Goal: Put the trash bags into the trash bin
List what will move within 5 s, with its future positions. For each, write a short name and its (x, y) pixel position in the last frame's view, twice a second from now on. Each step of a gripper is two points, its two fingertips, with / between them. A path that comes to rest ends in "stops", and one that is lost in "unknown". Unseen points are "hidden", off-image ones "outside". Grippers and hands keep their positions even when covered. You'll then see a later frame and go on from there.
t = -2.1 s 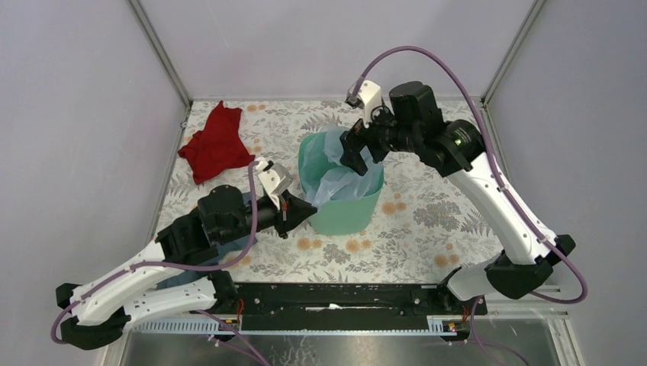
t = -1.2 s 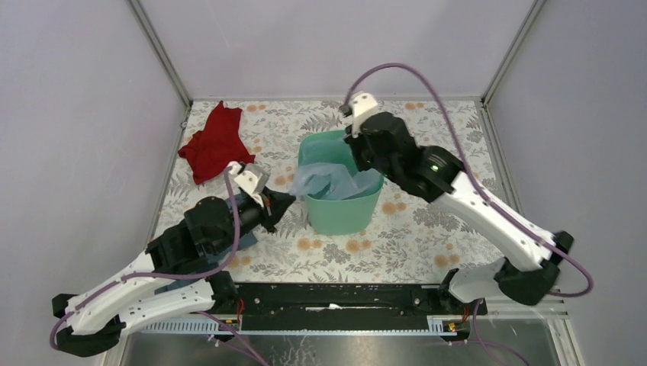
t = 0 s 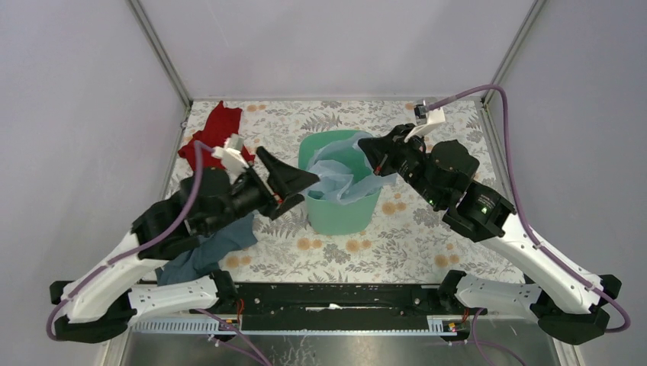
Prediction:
translucent blue trash bag: (346, 172) (349, 171) (347, 170) (346, 171) (346, 172) (346, 170) (344, 165) (340, 160) (337, 167) stops
robot's left gripper: (303, 195)/(317, 176) (322, 191)/(331, 166) (307, 166)/(321, 142) (310, 157)/(312, 153) (305, 167)/(329, 158) (324, 176)/(350, 186) (293, 146)/(295, 147) (270, 140)/(271, 140) (272, 181)/(274, 181) (276, 186)/(277, 186) (263, 173)/(264, 174)
robot's right gripper: (360, 139)/(360, 139) (369, 141)/(369, 141) (363, 143)/(363, 143) (362, 143)/(362, 143) (361, 143)/(361, 143) (363, 143)/(363, 143) (373, 122)/(373, 122) (389, 123)/(389, 123) (388, 164)/(403, 162) (374, 189)/(400, 182) (400, 162)/(400, 162)

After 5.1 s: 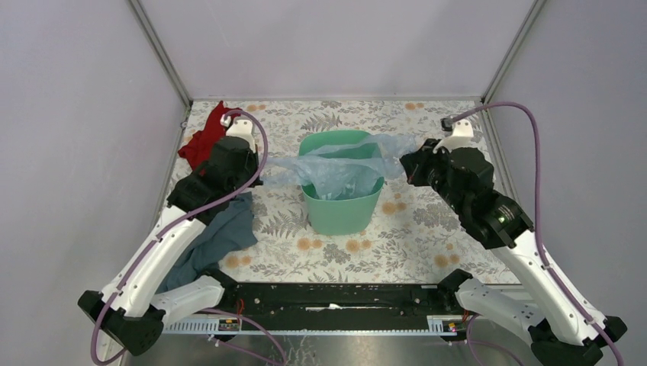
robot's left gripper: (256, 168)/(256, 168) (258, 169)/(264, 170) (250, 191)/(273, 187) (284, 192)/(294, 171) (282, 185)/(291, 158) (291, 174)/(300, 151) (292, 166)/(296, 156) (293, 160)/(293, 160) (291, 177)/(291, 177) (300, 190)/(300, 190) (310, 216)/(310, 216)
robot's right gripper: (402, 156)/(402, 156) (395, 164)/(395, 164) (375, 169)/(375, 169) (378, 167)/(378, 167) (379, 166)/(379, 166) (379, 166)/(379, 166) (380, 167)/(380, 167) (381, 167)/(381, 167) (389, 177)/(389, 177) (398, 183)/(398, 183) (405, 184)/(405, 184)

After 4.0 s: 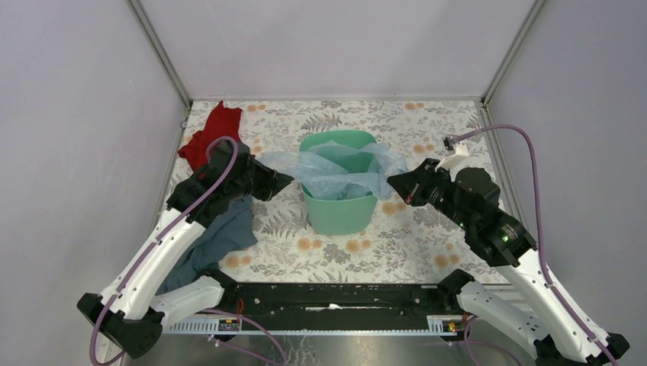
robot's left gripper: (292, 178)/(292, 178) (300, 190)/(300, 190) (310, 218)/(310, 218) (308, 221)/(308, 221) (291, 220)/(299, 218) (266, 219)/(289, 216) (270, 192)/(298, 190) (266, 176)/(289, 171) (271, 175)/(289, 170) (270, 183)/(291, 178) (283, 175)/(284, 175)
robot's right gripper: (389, 178)/(389, 178) (398, 183)/(398, 183) (406, 184)/(406, 184) (410, 186)/(410, 186) (400, 186)/(413, 185) (402, 185)/(433, 179) (377, 160)/(406, 150) (374, 140)/(387, 136) (374, 131)/(382, 128) (374, 129)/(384, 126) (373, 120)/(375, 119)

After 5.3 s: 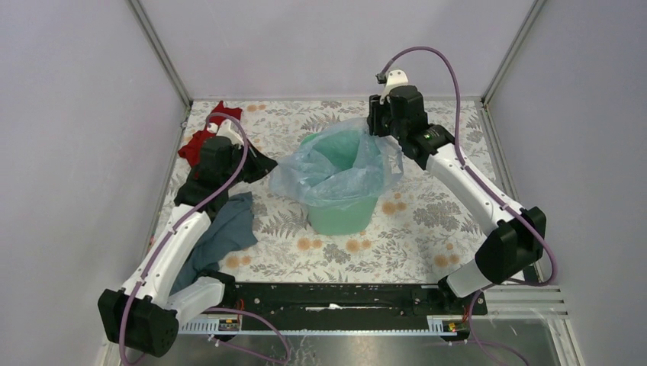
robot's left gripper: (275, 162)/(275, 162) (281, 193)/(281, 193) (252, 163)/(277, 155) (293, 151)/(317, 150) (293, 140)/(314, 138) (288, 132)/(302, 129) (294, 142)/(299, 141) (285, 173)/(296, 170) (251, 161)/(279, 155) (253, 186)/(278, 178) (278, 211)/(296, 201)
robot's right gripper: (369, 119)/(378, 117) (370, 123)/(383, 121) (372, 123)/(399, 118) (377, 124)/(390, 121) (382, 126)/(384, 126) (382, 125)/(383, 125) (381, 129)/(381, 129) (383, 145)/(389, 145) (397, 143)/(429, 144) (397, 155)/(423, 162) (389, 172)/(399, 175)

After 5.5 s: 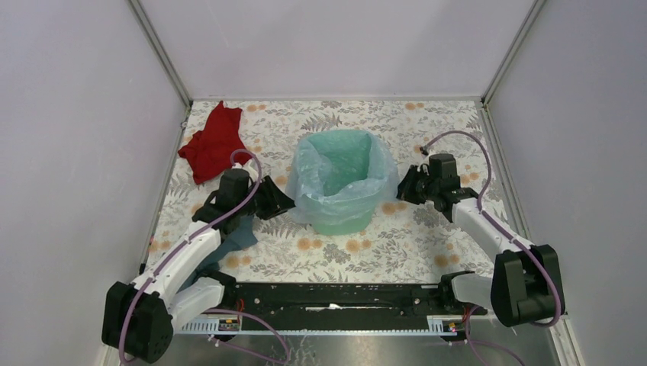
robot's left gripper: (289, 207)/(296, 203) (293, 202)/(295, 201) (297, 212)/(298, 212) (295, 213)/(296, 212) (295, 210)/(296, 210) (296, 210)/(296, 209) (295, 208)/(297, 207) (294, 210)/(297, 208) (300, 211)/(302, 210) stops
robot's right gripper: (392, 193)/(392, 193) (386, 200)/(386, 200) (385, 203)/(387, 204) (405, 153)/(432, 160) (321, 164)/(345, 155) (302, 170)/(322, 163) (339, 168)/(365, 162) (320, 181)/(346, 171) (327, 193)/(352, 184) (334, 177)/(362, 167) (328, 192)/(355, 184)

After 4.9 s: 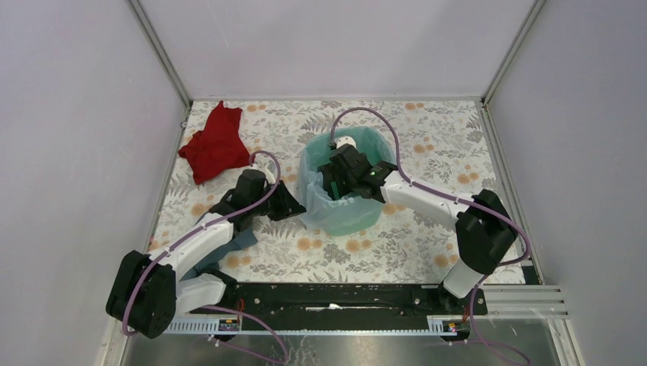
translucent blue trash bag: (345, 179) (343, 178) (343, 177) (347, 175) (348, 175) (350, 176) (349, 174) (348, 171) (350, 157) (354, 152) (381, 133)
green trash bin: (347, 181) (345, 179) (345, 179) (348, 177) (349, 178) (351, 179) (350, 176) (349, 173) (352, 161) (355, 157) (381, 138)
robot's left gripper: (302, 211)/(305, 209) (301, 209)/(307, 206) (301, 207)/(312, 203) (283, 199)/(307, 193) (288, 208)/(310, 200) (297, 210)/(319, 202) (278, 198)/(300, 191) (263, 192)/(287, 184) (265, 192)/(290, 185) (299, 200)/(321, 193) (336, 171)/(359, 175)
robot's right gripper: (329, 193)/(356, 184) (328, 188)/(355, 179) (324, 189)/(350, 178) (332, 181)/(359, 170) (336, 166)/(364, 156) (348, 150)/(380, 140) (368, 224)/(393, 212) (341, 216)/(365, 209) (337, 199)/(363, 196) (352, 209)/(379, 202) (370, 206)/(398, 195)

